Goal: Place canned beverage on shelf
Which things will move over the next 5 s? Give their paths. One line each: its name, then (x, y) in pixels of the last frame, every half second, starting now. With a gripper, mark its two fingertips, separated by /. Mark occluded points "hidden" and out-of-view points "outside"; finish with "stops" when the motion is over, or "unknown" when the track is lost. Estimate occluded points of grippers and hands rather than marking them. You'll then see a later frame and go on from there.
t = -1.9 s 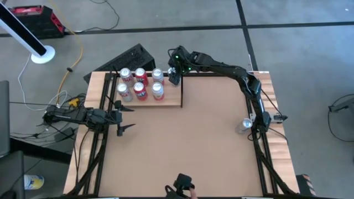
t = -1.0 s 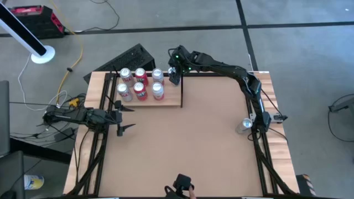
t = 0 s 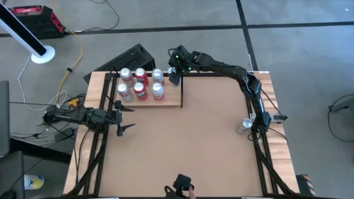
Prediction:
robot's right gripper: (169, 74)/(173, 67) (170, 75)/(174, 68) (170, 75)/(174, 68) (169, 76)/(174, 66) (168, 74)/(174, 64) (187, 113)/(191, 102) (208, 141)/(215, 129) (234, 125)/(245, 119) (240, 127)/(251, 122) stops

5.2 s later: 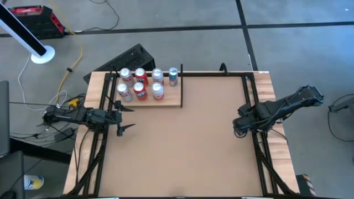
robot's right gripper: (243, 127)/(253, 121) (240, 128)/(249, 123) (220, 131)/(227, 126) (185, 125)/(191, 118) (172, 125)/(177, 117) (171, 127)/(177, 118) (172, 126)/(177, 117) (169, 127)/(168, 115) (173, 127)/(166, 117) (176, 127)/(169, 118) (177, 129)/(169, 120)

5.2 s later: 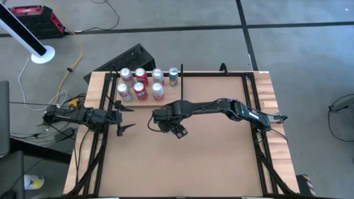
robot's right gripper: (175, 129)/(170, 119) (169, 127)/(172, 118) (164, 125)/(170, 118) (159, 124)/(167, 116) (157, 120)/(165, 112) (158, 125)/(164, 116) (158, 124)/(161, 113) (159, 127)/(160, 115) stops

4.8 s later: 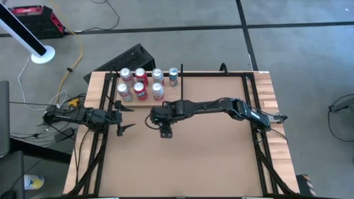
slim blue and silver can: (163, 124) (163, 124) (164, 113) (166, 100) (170, 88) stops
robot's right gripper: (161, 128)/(162, 117) (160, 128)/(161, 117) (161, 123)/(161, 114) (165, 101)/(166, 92) (169, 89)/(171, 81) (171, 90)/(173, 82) (171, 90)/(173, 82) (170, 90)/(173, 80) (171, 89)/(173, 79) (182, 92)/(186, 81) (198, 102)/(202, 92)

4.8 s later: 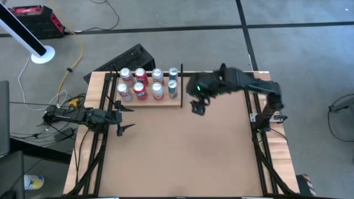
robot's left gripper: (135, 111)/(136, 124) (135, 111)/(136, 124) (135, 111)/(136, 124) (137, 116)/(136, 128) (140, 125)/(135, 138) (140, 124)/(136, 136) (139, 126)/(139, 129) stops
robot's right gripper: (189, 101)/(192, 89) (201, 111)/(203, 103) (211, 108)/(211, 107) (215, 107)/(215, 107) stops

